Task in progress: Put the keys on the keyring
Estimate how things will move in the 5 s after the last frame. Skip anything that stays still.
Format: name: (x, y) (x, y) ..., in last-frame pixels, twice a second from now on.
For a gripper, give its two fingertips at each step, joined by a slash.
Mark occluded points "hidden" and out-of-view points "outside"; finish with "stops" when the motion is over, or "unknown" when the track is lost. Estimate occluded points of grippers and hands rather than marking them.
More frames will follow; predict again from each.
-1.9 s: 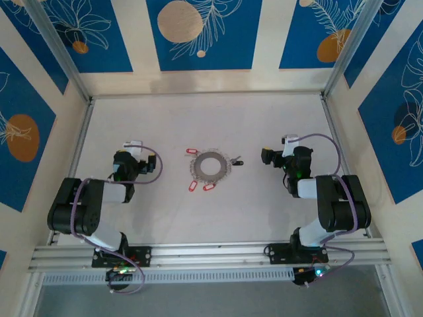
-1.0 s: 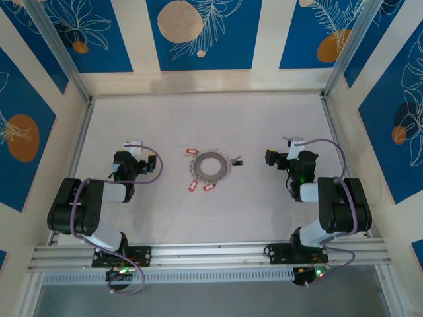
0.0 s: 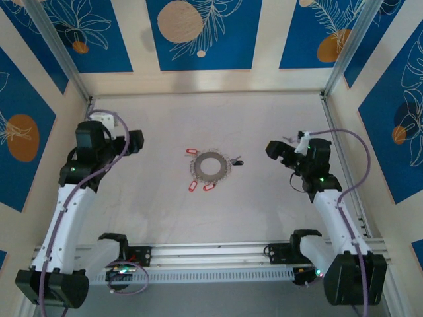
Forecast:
robot's left gripper: (111, 136)/(137, 133) (128, 155)/(151, 151) (128, 161)/(150, 155) (126, 163)/(149, 157) (126, 164)/(149, 158) (127, 165)/(149, 159) stops
robot's right gripper: (269, 144)/(286, 151) (237, 159)/(248, 160) (222, 175)/(230, 175) (222, 175)/(227, 176) (223, 177)/(226, 178) (223, 177)/(227, 178) (223, 178)/(226, 179) (222, 174)/(225, 176) (221, 175)/(225, 177) (221, 175)/(224, 176) (221, 175)/(222, 175)

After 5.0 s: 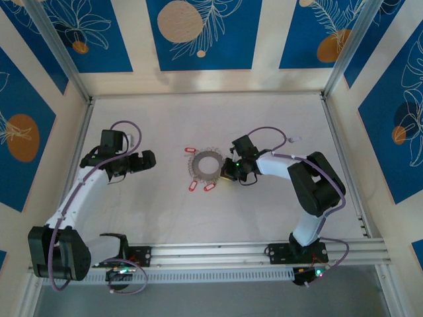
large metal keyring with tagged keys: (208, 166) (210, 167) (210, 167) (210, 167) (214, 165) (222, 181) (222, 191) (219, 198) (220, 199) (221, 201) (222, 202)
robot's left gripper: (129, 167)/(151, 161) (132, 167)/(154, 160) (134, 167)/(155, 161) (134, 167)/(155, 161) (161, 159)/(178, 161) (187, 157)/(193, 171) (206, 172)/(208, 182) (215, 184)/(216, 192) (217, 187)/(217, 187) (217, 189)/(217, 189) (217, 192)/(217, 192)
robot's right gripper: (222, 175)/(222, 175) (225, 177)/(226, 177) (221, 176)/(224, 178) (223, 177)/(223, 177) (226, 168)/(226, 168) (228, 170)/(228, 170) (223, 180)/(223, 179) (219, 187)/(219, 187) (218, 186)/(218, 185) (222, 186)/(222, 181) (225, 189)/(225, 183)

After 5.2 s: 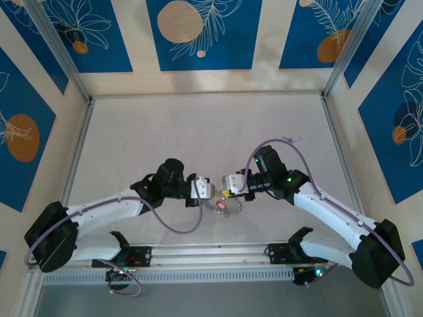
robot's left gripper: (217, 193)/(217, 193) (216, 193)/(216, 193) (216, 192)/(216, 193) (210, 179)/(212, 189) (214, 189)/(215, 196) (218, 193)/(218, 198) (210, 183)/(211, 190) (210, 187)/(211, 193) stops
robot's right gripper: (223, 191)/(223, 187) (222, 193)/(221, 189) (220, 191)/(220, 191) (222, 182)/(222, 181) (225, 193)/(225, 193) (225, 193)/(225, 193) (223, 190)/(223, 189) (221, 187)/(221, 186) (221, 188)/(221, 188) (219, 191)/(219, 191) (219, 192)/(219, 191)

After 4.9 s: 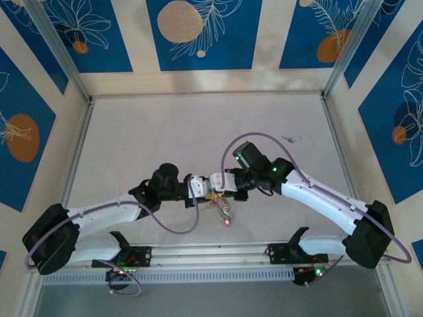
robot's right gripper: (219, 192)/(219, 192) (219, 191)/(219, 191) (219, 191)/(219, 190) (218, 188)/(218, 187) (219, 188)/(219, 188) (220, 188)/(220, 187) (220, 187)/(220, 187) (227, 185)/(227, 179) (227, 193)/(226, 187) (225, 192)/(224, 187) (226, 188)/(226, 188)

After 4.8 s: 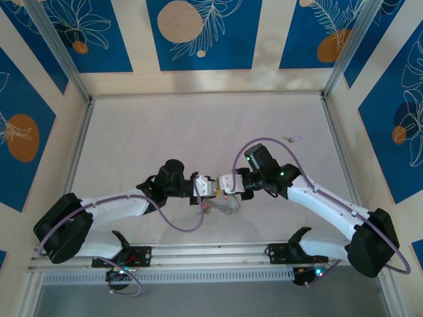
large metal keyring with tagged keys: (221, 200) (224, 197) (227, 203) (230, 206) (231, 202) (235, 200) (237, 207) (225, 209) (217, 209) (215, 210) (215, 206)
robot's left gripper: (220, 188)/(220, 191) (214, 184)/(215, 190) (214, 191)/(215, 196) (220, 191)/(220, 196) (226, 196)/(225, 201) (229, 192)/(229, 198) (225, 190)/(225, 196) (225, 192)/(225, 198) (230, 190)/(230, 196) (229, 194)/(229, 194) (226, 189)/(226, 189)
robot's right gripper: (224, 189)/(224, 189) (230, 183)/(230, 183) (238, 189)/(238, 189) (244, 191)/(244, 190) (240, 185)/(240, 184) (250, 185)/(250, 185) (260, 197)/(260, 197) (246, 200)/(246, 200) (232, 195)/(232, 194) stops

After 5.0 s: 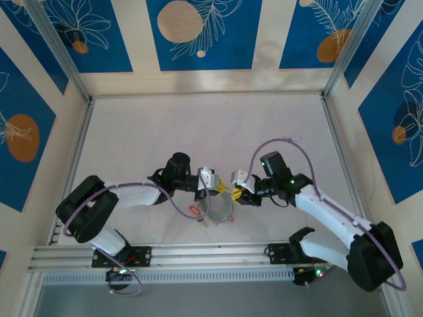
large metal keyring with tagged keys: (215, 206) (220, 205) (223, 204) (222, 204) (223, 205) (223, 202) (223, 200) (223, 197) (219, 200) (221, 199) (222, 198)
robot's right gripper: (233, 197)/(233, 192) (230, 189)/(230, 183) (229, 192)/(228, 186) (228, 198)/(228, 191) (226, 196)/(226, 191) (225, 191)/(225, 190) stops

